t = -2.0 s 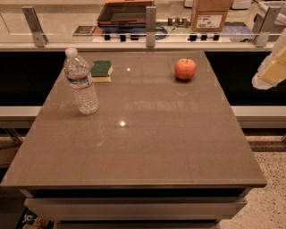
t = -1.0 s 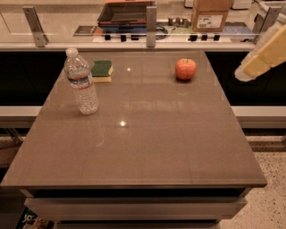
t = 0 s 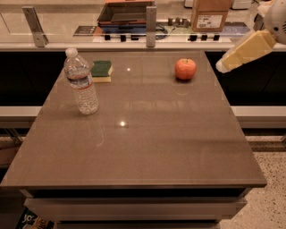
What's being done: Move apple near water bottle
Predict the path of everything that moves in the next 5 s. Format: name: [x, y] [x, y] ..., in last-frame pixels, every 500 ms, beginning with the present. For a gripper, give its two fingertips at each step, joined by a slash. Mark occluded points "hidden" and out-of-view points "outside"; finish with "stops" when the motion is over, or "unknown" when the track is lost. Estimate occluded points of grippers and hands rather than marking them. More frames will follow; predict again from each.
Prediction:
robot gripper with yellow fingers: [220, 70]/[217, 65] [210, 71]/[208, 66] [201, 72]/[200, 67] [192, 73]/[192, 68] [185, 75]/[188, 68] [182, 76]/[185, 69] [178, 77]/[182, 68] [175, 78]/[180, 68] [175, 79]/[179, 68] [176, 78]/[179, 66] [176, 76]/[179, 66]

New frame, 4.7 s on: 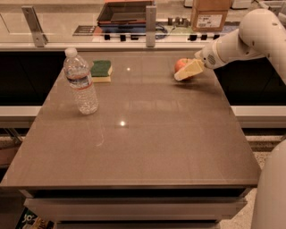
red apple: [185, 69] [185, 68] [185, 68] [184, 67] [182, 67] [180, 66] [177, 67] [169, 70] [160, 74] [152, 79] [144, 84]
robot gripper with yellow fingers: [176, 78]/[179, 65] [176, 76]/[179, 66] [176, 75]/[179, 66] [175, 75]/[178, 65] [174, 74]/[177, 65] [172, 73]/[175, 64] [168, 74]/[171, 64] [161, 78]/[164, 67] [152, 84]/[154, 72] [144, 89]/[146, 77] [136, 95]/[139, 82]

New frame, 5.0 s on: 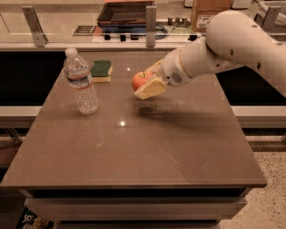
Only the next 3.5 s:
red apple: [144, 84] [138, 89] [132, 94] [128, 99] [123, 103] [122, 104] [121, 104] [120, 105]
robot gripper with yellow fingers: [136, 95]/[139, 82] [130, 101]/[131, 88] [124, 106]/[126, 93] [119, 111]/[121, 97] [114, 116]/[117, 102] [114, 117]/[116, 102] [113, 118]/[115, 103] [112, 119]/[114, 103]

